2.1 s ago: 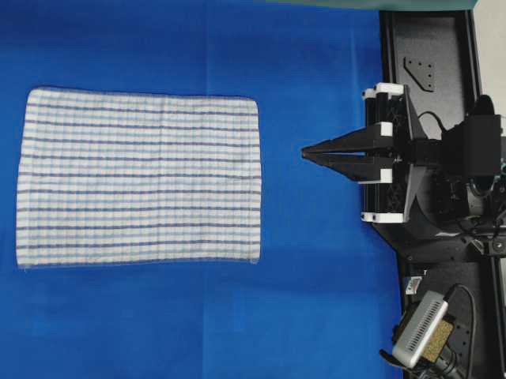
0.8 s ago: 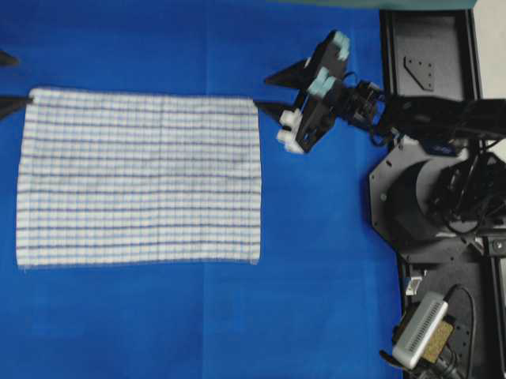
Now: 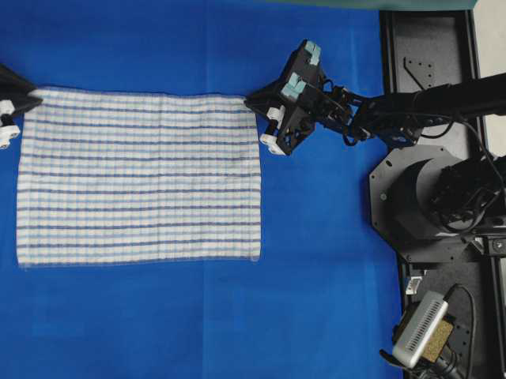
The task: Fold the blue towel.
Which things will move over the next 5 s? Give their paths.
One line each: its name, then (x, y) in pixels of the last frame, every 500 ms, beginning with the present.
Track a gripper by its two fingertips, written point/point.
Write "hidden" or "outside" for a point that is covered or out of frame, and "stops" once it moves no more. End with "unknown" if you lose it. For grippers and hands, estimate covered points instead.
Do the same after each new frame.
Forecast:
blue-striped white towel: (139, 177) (140, 175) (141, 173) (140, 187) (137, 210) (137, 216) stops
left gripper: (40, 89)/(43, 100) (45, 92)/(45, 95) (47, 86)/(47, 90) (39, 137)/(39, 141) (23, 199)/(23, 203) (23, 203)/(24, 215) (29, 188)/(31, 211) (35, 173)/(37, 207) (40, 163)/(44, 195) (45, 159)/(49, 181) (48, 173)/(48, 176)
right gripper: (245, 99)/(244, 103) (247, 98)/(246, 102) (253, 93)/(253, 97) (256, 130)/(256, 134) (256, 186)/(256, 190) (256, 194)/(254, 205) (255, 185)/(251, 206) (254, 177)/(248, 207) (251, 167)/(244, 196) (247, 161)/(240, 183) (241, 180)/(241, 184)

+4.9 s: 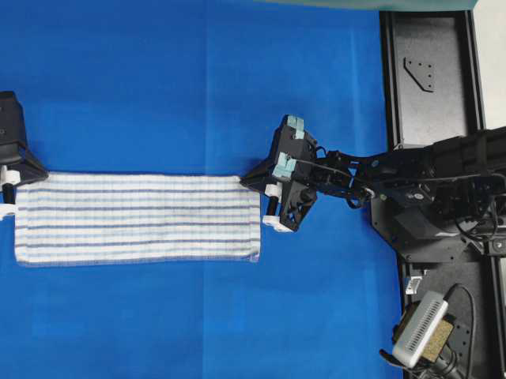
blue-striped white towel: (137, 218) (136, 219) (138, 204) (138, 177) (150, 144) (171, 127) (179, 129) (179, 135) (179, 142) (166, 147) (159, 147)
left gripper: (48, 173)/(48, 176) (43, 173)/(43, 176) (39, 181)/(39, 185) (51, 205)/(50, 209) (101, 227)/(100, 231) (161, 228)/(159, 232) (178, 224)/(176, 229) (169, 223)/(168, 227) (161, 222)/(159, 226) (148, 208)/(157, 229) (124, 199)/(137, 230)
right gripper: (240, 179)/(240, 183) (243, 182)/(243, 186) (245, 178)/(245, 182) (231, 125)/(231, 129) (199, 55)/(199, 59) (181, 19)/(181, 23) (174, 13)/(174, 17) (166, 17)/(166, 21) (158, 21)/(158, 26) (152, 30)/(151, 43) (158, 26)/(150, 49)

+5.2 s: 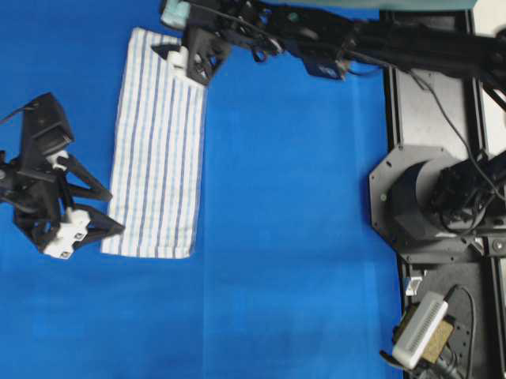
blue-striped white towel: (157, 145) (157, 145) (157, 145) (157, 145) (157, 145) (157, 145) (159, 142) (159, 141) (160, 141) (159, 156) (157, 175)
left gripper: (111, 197)/(124, 229) (103, 130)/(113, 170) (88, 102)/(98, 143) (96, 64)/(108, 104) (107, 33)/(123, 71) (118, 18)/(136, 52) (133, 31)/(139, 42) (137, 36)/(138, 41) (130, 36)/(131, 40) (123, 81)/(124, 86) (118, 137)/(118, 141)
right gripper: (164, 21)/(151, 48) (200, 62)/(191, 99) (226, 97)/(219, 132) (233, 66)/(221, 98) (229, 39)/(214, 68) (219, 34)/(201, 60) (207, 43)/(200, 53) (202, 45)/(200, 50) (200, 44)/(199, 48) (199, 85)/(198, 89) (198, 135)/(197, 139)

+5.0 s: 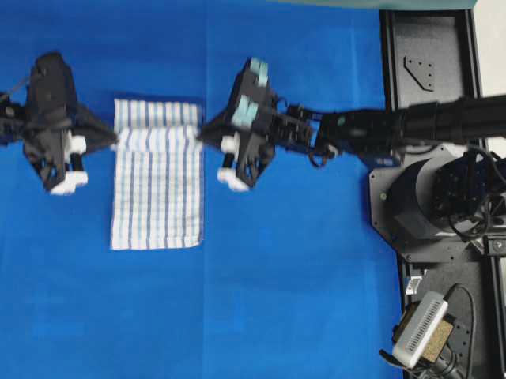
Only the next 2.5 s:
blue-striped white towel: (157, 174) (157, 186) (157, 193) stops
left gripper: (118, 137)/(118, 141) (121, 191)/(121, 196) (121, 220)/(121, 225) (118, 210)/(118, 223) (103, 193)/(102, 229) (62, 178)/(58, 219)
right gripper: (198, 134)/(197, 138) (197, 177)/(195, 182) (197, 203)/(195, 208) (198, 203)/(196, 211) (198, 201)/(196, 235) (227, 184)/(228, 226)

